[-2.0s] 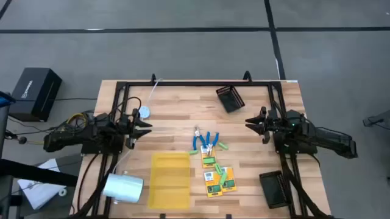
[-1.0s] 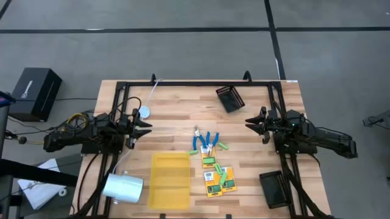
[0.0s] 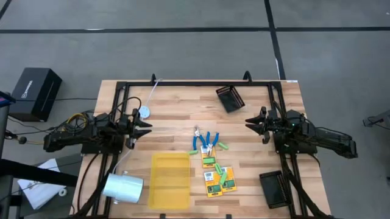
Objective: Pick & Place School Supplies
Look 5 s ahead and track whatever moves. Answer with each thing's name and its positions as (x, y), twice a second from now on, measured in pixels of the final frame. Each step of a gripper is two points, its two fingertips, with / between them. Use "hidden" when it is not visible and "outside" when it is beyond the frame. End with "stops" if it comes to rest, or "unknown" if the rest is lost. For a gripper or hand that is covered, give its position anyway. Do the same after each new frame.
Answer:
robot's left gripper: (153, 127)/(152, 131) (153, 127)/(152, 131) (146, 121)/(145, 126) (141, 119)/(139, 123) (144, 118)/(143, 122) (149, 110)/(148, 113) (148, 106)/(146, 108) (184, 108)/(184, 111) (191, 124)/(192, 127) (189, 137)/(191, 138) (190, 138)/(192, 140)
robot's right gripper: (245, 125)/(245, 121) (245, 125)/(245, 121) (245, 125)/(245, 121) (245, 125)/(245, 121) (249, 117)/(249, 113) (270, 108)/(268, 103) (279, 97)/(276, 94) (257, 90)/(257, 88) (241, 90)/(242, 86) (240, 86)/(242, 83) (239, 90)/(241, 86)

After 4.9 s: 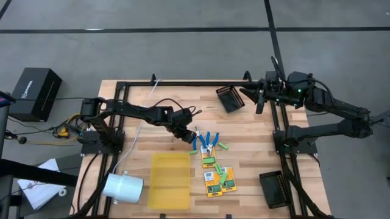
blue-handled pliers: (198, 139) (198, 139) (198, 139) (200, 139) (201, 139) (203, 137) (210, 121) (219, 101) (228, 95) (230, 92) (232, 91)
robot's left gripper: (189, 139)/(192, 141) (193, 138)/(196, 139) (193, 142)/(196, 143) (193, 142)/(196, 143) (196, 145)/(199, 145) (199, 142)/(200, 142) (205, 119)/(206, 119) (218, 95)/(218, 96) (228, 99)/(228, 99) (229, 92)/(229, 93) (231, 92)/(232, 92)

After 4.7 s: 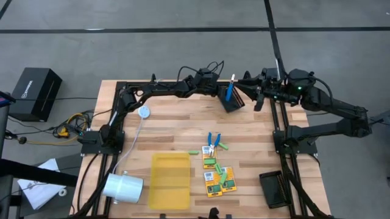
blue-handled pliers: (230, 90) (233, 91) (236, 93) (241, 97) (246, 104) stops
robot's left gripper: (229, 92)/(230, 92) (236, 92)/(237, 92) (237, 93)/(237, 93) (236, 93)/(238, 93) (238, 85)/(240, 86) (228, 74)/(231, 76) (222, 76)/(224, 78) (192, 53)/(195, 55) (170, 76)/(172, 78) (167, 82)/(169, 83) (167, 83)/(170, 84)
robot's right gripper: (236, 86)/(237, 82) (237, 84)/(238, 80) (237, 84)/(238, 80) (237, 85)/(237, 81) (237, 85)/(238, 81) (240, 82)/(241, 78) (247, 93)/(251, 90) (238, 97)/(242, 95) (234, 96)/(239, 93) (235, 95)/(240, 93) (229, 95)/(231, 95)

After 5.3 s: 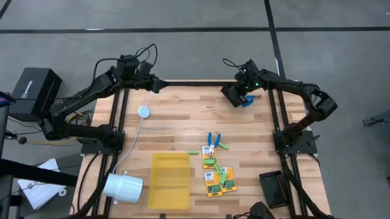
blue-handled pliers: (249, 100) (245, 100) (244, 100) (242, 99) stops
black plastic basket: (233, 95) (233, 100) (230, 101) (228, 103) (227, 104) stops
robot's right gripper: (229, 95)/(230, 95) (226, 104)/(226, 104) (220, 107)/(221, 106) (217, 107)/(222, 105) (233, 95)/(239, 95) (239, 101)/(245, 100) (240, 101)/(246, 101) (241, 99)/(247, 99) (237, 106)/(243, 106) (239, 108)/(245, 108) (236, 103)/(242, 103)

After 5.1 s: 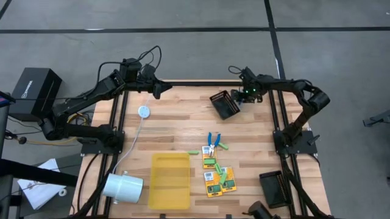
blue-handled pliers: (240, 98) (241, 98) (240, 97) (237, 94) (234, 92) (227, 99) (224, 104) (223, 107) stops
robot's left gripper: (170, 84)/(172, 86) (169, 83)/(171, 84) (168, 86)/(170, 88) (168, 88)/(170, 90) (170, 85)/(171, 87) (170, 84)/(172, 86) (170, 84)/(172, 86) (170, 84)/(172, 86) (170, 83)/(171, 85) (170, 84)/(171, 86) (180, 100)/(180, 102)
robot's right gripper: (236, 102)/(242, 102) (241, 101)/(245, 102) (240, 104)/(244, 104) (241, 100)/(241, 100) (245, 92)/(246, 92) (234, 104)/(234, 103) (230, 111)/(231, 111) (230, 110)/(231, 110) (228, 110)/(233, 109) (224, 93)/(229, 92) (223, 117)/(228, 115)

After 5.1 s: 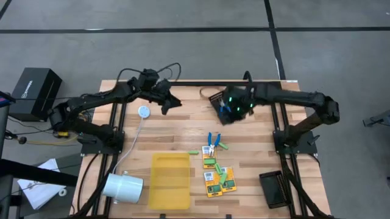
blue-handled pliers: (213, 142) (213, 142) (213, 143) (212, 143) (210, 143) (210, 142) (211, 143) (210, 138) (213, 123) (223, 108) (226, 105)
robot's left gripper: (181, 103)/(182, 106) (184, 109)/(185, 112) (184, 109)/(184, 112) (182, 109)/(183, 112) stops
robot's right gripper: (224, 126)/(229, 124) (218, 143)/(224, 144) (219, 137)/(225, 137) (212, 140)/(217, 141) (212, 137)/(216, 138) (212, 137)/(217, 137) (211, 139)/(215, 140) (212, 137)/(213, 137) (208, 118)/(209, 118) (228, 104)/(229, 104) (226, 99)/(227, 99)

